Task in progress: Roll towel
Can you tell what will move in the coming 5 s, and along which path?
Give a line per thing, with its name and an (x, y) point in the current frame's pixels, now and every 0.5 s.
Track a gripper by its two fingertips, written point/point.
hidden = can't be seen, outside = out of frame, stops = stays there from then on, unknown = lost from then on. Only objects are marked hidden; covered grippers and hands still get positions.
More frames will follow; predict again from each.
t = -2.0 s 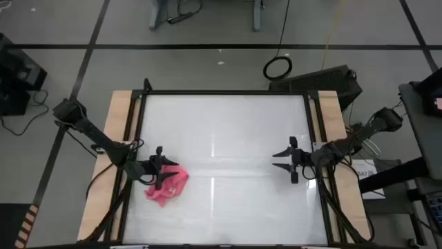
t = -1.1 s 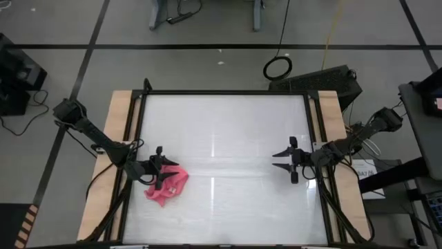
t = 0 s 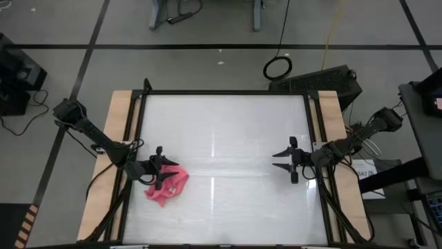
robot's right gripper: (272, 164)/(272, 157) (272, 164)/(272, 157) (272, 164)/(272, 157) (272, 164)/(272, 157) (272, 163)/(272, 156) (281, 148)/(280, 140) (236, 161)/(237, 143) (197, 186)/(195, 170) (187, 197)/(185, 182) (182, 183)/(182, 170) (184, 176)/(185, 167)

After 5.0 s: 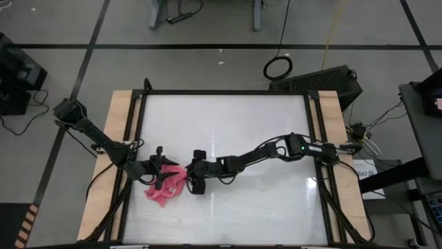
pink towel: (167, 185) (188, 183) (208, 181) (226, 178) (232, 174) (237, 171) stops
robot's left gripper: (179, 165)/(179, 173) (179, 165)/(179, 173) (180, 165)/(180, 173) (180, 158)/(180, 166) (193, 158)/(194, 166) (225, 185)/(225, 194) (225, 181)/(225, 189) (223, 179)/(223, 182) (222, 173)/(222, 174) (215, 167)/(215, 167) (210, 157)/(210, 157)
robot's right gripper: (184, 176)/(185, 167) (189, 172)/(189, 172) (205, 171)/(205, 171) (236, 162)/(236, 162) (240, 162)/(240, 162) (245, 158)/(245, 158) (245, 158)/(245, 158) (245, 158)/(245, 158) (253, 157)/(253, 157) (266, 160)/(266, 152) (251, 189)/(249, 178)

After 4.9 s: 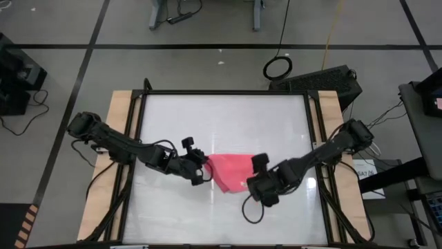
pink towel: (235, 171) (235, 171) (235, 171) (235, 171) (235, 171) (235, 170) (236, 159) (237, 158) (239, 167) (239, 175) (232, 177)
robot's left gripper: (209, 158)/(209, 158) (210, 155)/(210, 155) (211, 155)/(211, 155) (211, 155)/(211, 155) (212, 156)/(212, 156) (212, 156)/(212, 156) (211, 136)/(211, 136) (209, 110)/(209, 110) (207, 171)/(207, 171) (207, 188)/(207, 188) (197, 186)/(197, 186)
robot's right gripper: (256, 185)/(253, 174) (239, 195)/(238, 186) (236, 188)/(236, 180) (237, 189)/(237, 184) (239, 189)/(239, 186) (241, 186)/(241, 186) (252, 157)/(252, 157) (269, 124)/(269, 124) (260, 188)/(260, 188) (259, 209)/(259, 209) (259, 209)/(255, 201)

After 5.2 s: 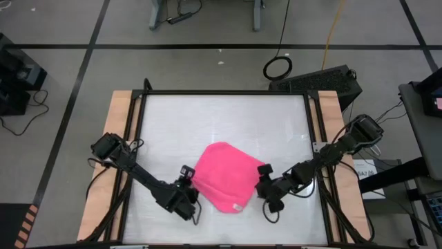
pink towel: (227, 177) (220, 176) (218, 176) (219, 175) (220, 173) (220, 172) (221, 172) (222, 171) (222, 168) (222, 166) (224, 174)
robot's left gripper: (191, 178)/(191, 179) (181, 167)/(179, 172) (201, 187)/(200, 196) (208, 171)/(208, 180) (210, 163)/(208, 171) (204, 167)/(205, 177) (196, 172)/(198, 182) (198, 176)/(200, 185) (196, 177)/(197, 186) (194, 176)/(194, 177) (194, 168)/(194, 168)
robot's right gripper: (257, 196)/(255, 187) (256, 182)/(254, 174) (255, 172)/(253, 164) (255, 177)/(254, 170) (257, 197)/(256, 190) (248, 187)/(247, 180) (244, 168)/(242, 161) (241, 168)/(239, 161) (242, 168)/(240, 162) (244, 165)/(244, 165) (251, 162)/(251, 162)

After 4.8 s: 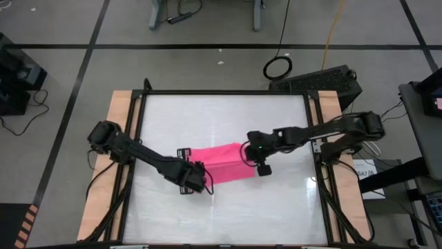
pink towel: (222, 164) (228, 188) (232, 193) (229, 179) stops
robot's left gripper: (190, 168)/(190, 168) (198, 181)/(198, 181) (203, 183)/(203, 183) (200, 156)/(201, 164) (227, 173)/(226, 183) (240, 164)/(240, 174) (240, 167)/(240, 177) stops
robot's right gripper: (247, 160)/(247, 160) (261, 182)/(261, 182) (257, 183)/(257, 183) (256, 164)/(255, 154) (258, 196)/(253, 186) (255, 204)/(251, 197) (253, 204)/(249, 197) (252, 195)/(248, 188) (261, 196)/(258, 188) (268, 197)/(265, 189) (274, 198)/(273, 190)

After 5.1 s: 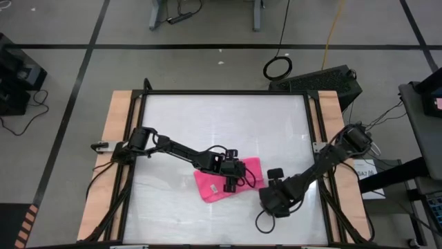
pink towel: (229, 179) (227, 179) (227, 179) (227, 178) (227, 178) (227, 179) (228, 179) (231, 182) (232, 183) (233, 186) (235, 187)
robot's left gripper: (239, 167)/(238, 177) (244, 175)/(243, 185) (226, 182)/(224, 193) (210, 189)/(209, 200) (203, 189)/(202, 199) (201, 192)/(201, 196) (200, 193)/(200, 193) (206, 195)/(206, 195) (200, 194)/(200, 194) (207, 207)/(207, 207) (205, 209)/(205, 209)
robot's right gripper: (273, 197)/(272, 189) (263, 191)/(262, 183) (262, 185)/(261, 177) (260, 184)/(259, 180) (261, 185)/(261, 184) (261, 186)/(261, 186) (263, 184)/(263, 184) (265, 186)/(265, 186) (269, 180)/(269, 180) (270, 189)/(270, 189) (275, 190)/(275, 190)

